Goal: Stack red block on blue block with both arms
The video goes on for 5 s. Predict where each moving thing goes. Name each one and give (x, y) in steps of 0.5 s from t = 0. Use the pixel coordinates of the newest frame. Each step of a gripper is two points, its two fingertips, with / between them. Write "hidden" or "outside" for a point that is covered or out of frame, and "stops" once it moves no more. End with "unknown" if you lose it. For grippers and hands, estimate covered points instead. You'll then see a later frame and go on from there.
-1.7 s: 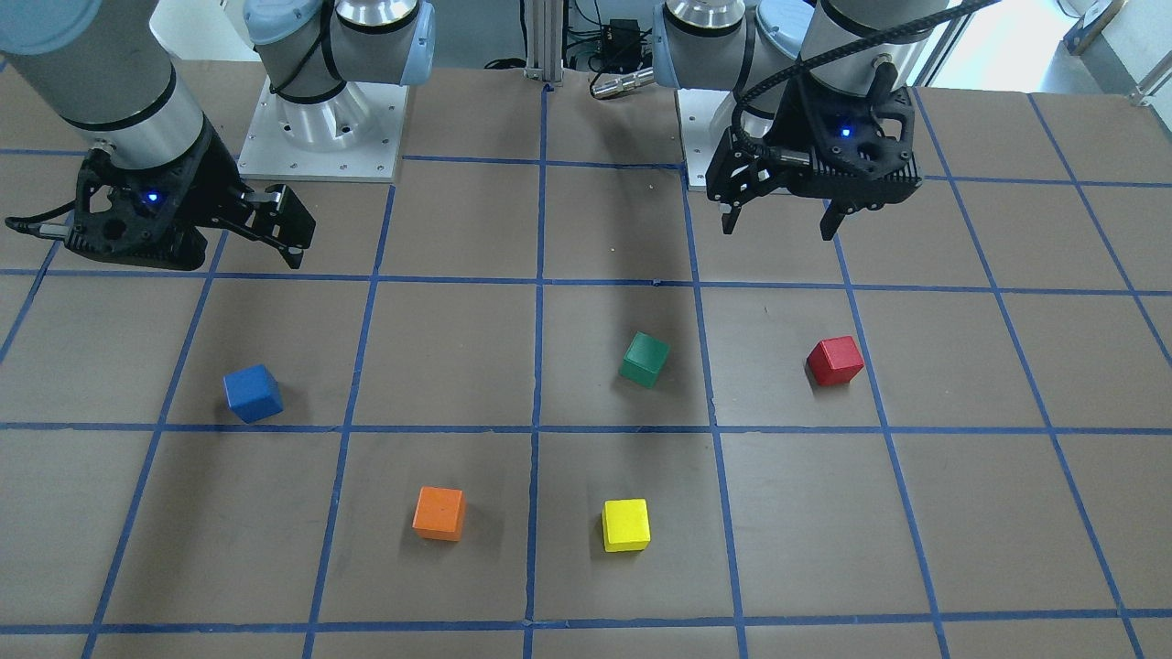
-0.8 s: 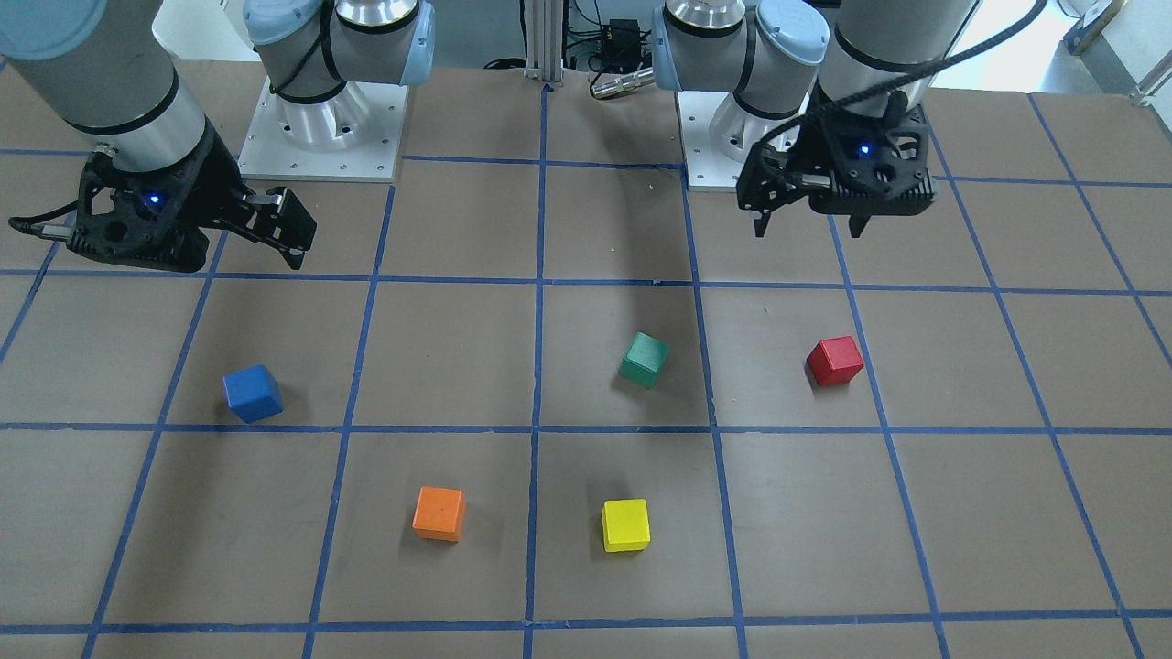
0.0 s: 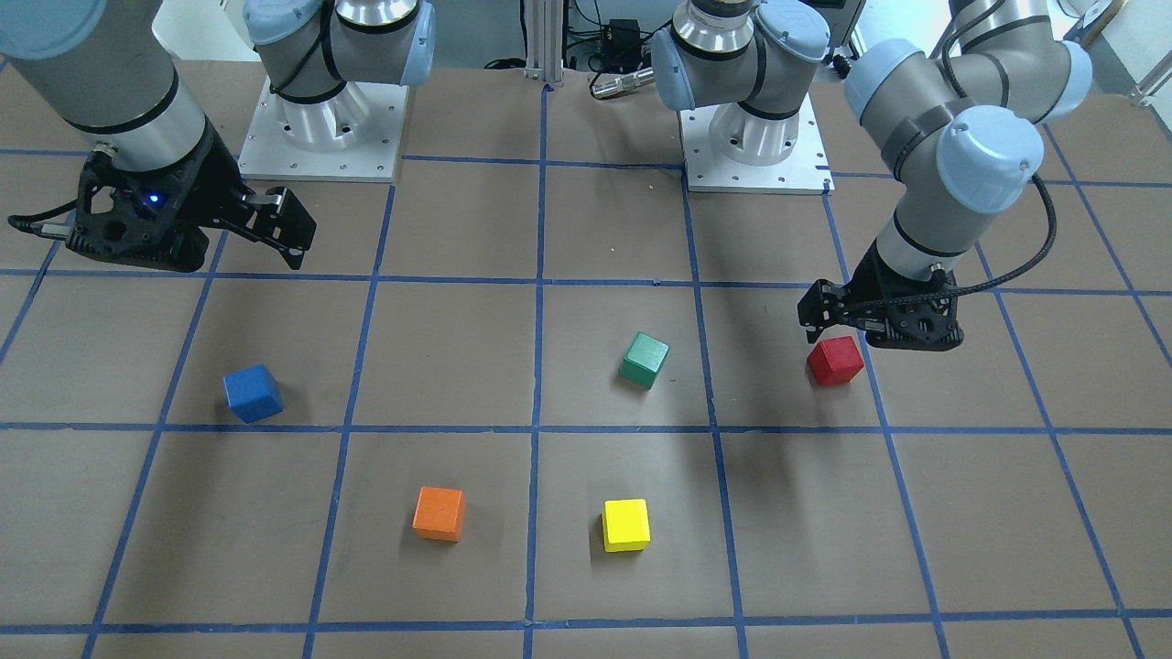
red block: (835, 361) (835, 361) (835, 361) (812, 370) (760, 391) (708, 412) hidden hidden hidden hidden (540, 427)
robot's left gripper: (878, 341)/(810, 338) (864, 350)/(803, 348) (868, 355)/(810, 354) (850, 369)/(810, 369) (834, 388)/(798, 384) (743, 417)/(701, 412) (611, 415)/(568, 411) (559, 424)/(519, 422) (561, 431)/(521, 429) (593, 428)/(520, 424) (735, 346)/(650, 336)
robot's right gripper: (297, 262)/(209, 252) (296, 262)/(209, 252) (296, 263)/(209, 252) (296, 263)/(209, 252) (296, 263)/(209, 252) (297, 263)/(209, 252) (297, 262)/(209, 251) (297, 262)/(209, 251) (297, 261)/(209, 251) (298, 261)/(211, 251) (311, 306)/(224, 297)

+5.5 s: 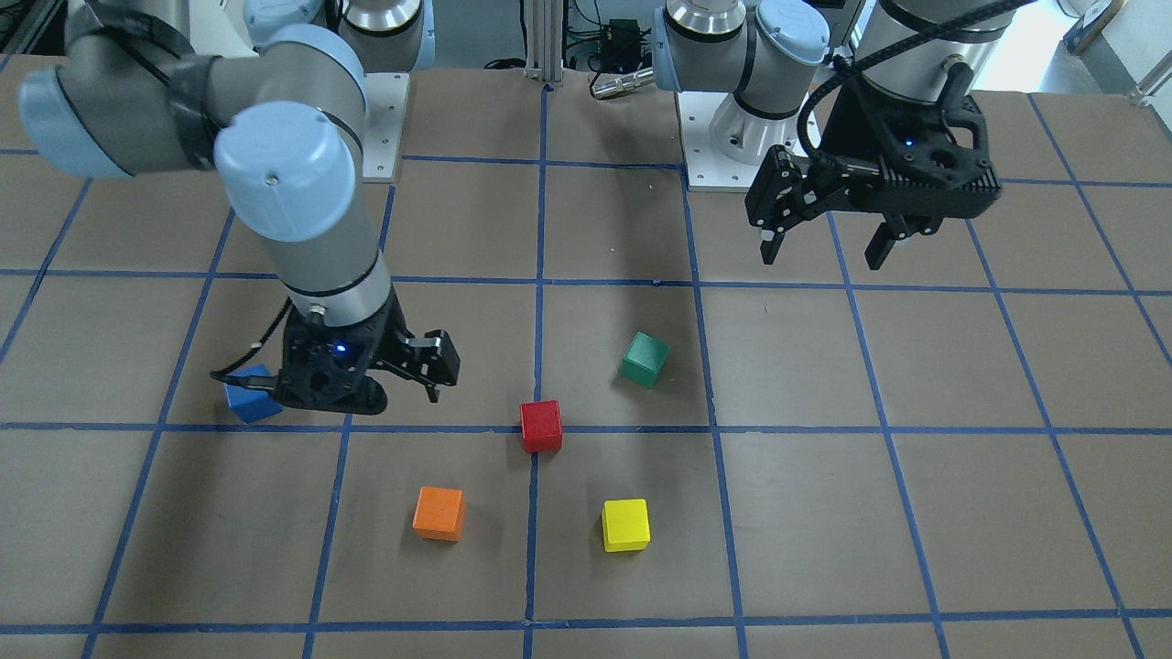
red block: (540, 427) (540, 427) (540, 427) (540, 427) (528, 423) (491, 414) (416, 400) (318, 384) (250, 375) (239, 380) (238, 382)
robot's right gripper: (433, 391)/(352, 385) (511, 412)/(436, 407) (556, 410)/(486, 409) (573, 415)/(506, 417) (566, 424)/(511, 426) (541, 424)/(501, 424) (418, 393)/(372, 390) (325, 374)/(277, 378) (266, 363)/(219, 372) (262, 374)/(217, 383) (264, 382)/(220, 390)

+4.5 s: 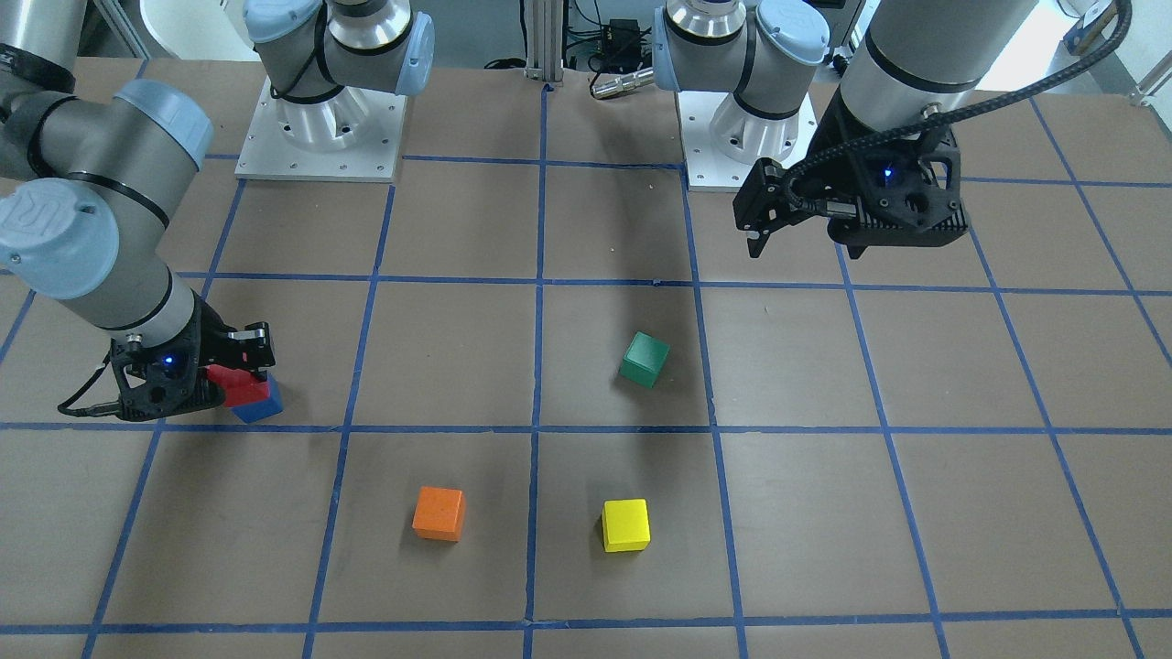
robot's right gripper: (262, 375)/(218, 384) (264, 382)/(220, 391) (263, 384)/(218, 392) (262, 382)/(218, 390) (251, 377)/(207, 383) (251, 378)/(208, 384) (254, 376)/(210, 383) (259, 375)/(209, 383) (259, 363)/(184, 374) (226, 298)/(140, 299) (258, 235)/(167, 224)

